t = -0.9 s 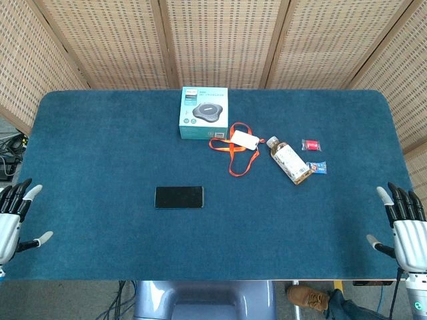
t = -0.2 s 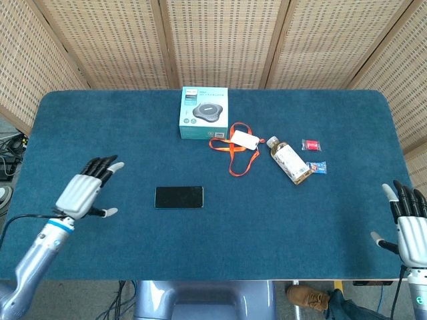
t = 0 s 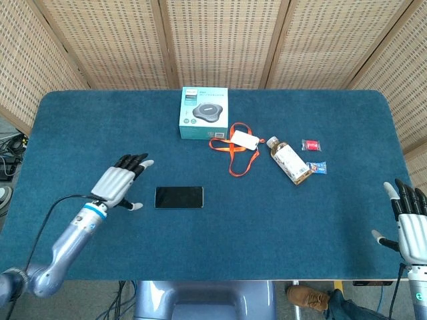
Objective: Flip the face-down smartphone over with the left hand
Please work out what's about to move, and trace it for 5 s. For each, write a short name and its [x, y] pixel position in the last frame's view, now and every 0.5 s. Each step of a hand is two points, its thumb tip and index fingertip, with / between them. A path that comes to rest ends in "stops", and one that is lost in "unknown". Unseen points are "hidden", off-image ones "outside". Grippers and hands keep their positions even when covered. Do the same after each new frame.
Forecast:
light blue smartphone: [179, 197] [179, 197] [179, 197] [179, 197] [179, 197] [178, 195] [183, 189] [195, 183] [205, 181] [189, 182] [183, 186]
left robot hand: [142, 205]/[153, 161] [191, 209]/[203, 177] [190, 209]/[199, 179] [192, 211]/[201, 182] [194, 211]/[202, 183] [191, 209]/[199, 181] [196, 201]/[202, 173] [205, 193]/[207, 164] [206, 189]/[204, 160] [188, 193]/[180, 161] [159, 192]/[149, 149]
right robot hand: [372, 231]/[385, 183] [380, 231]/[394, 183] [381, 231]/[396, 183] [382, 230]/[398, 182] [385, 230]/[402, 181] [383, 230]/[401, 181] [383, 230]/[401, 181] [383, 230]/[399, 181] [382, 230]/[398, 182] [380, 231]/[395, 182] [376, 232]/[391, 183]

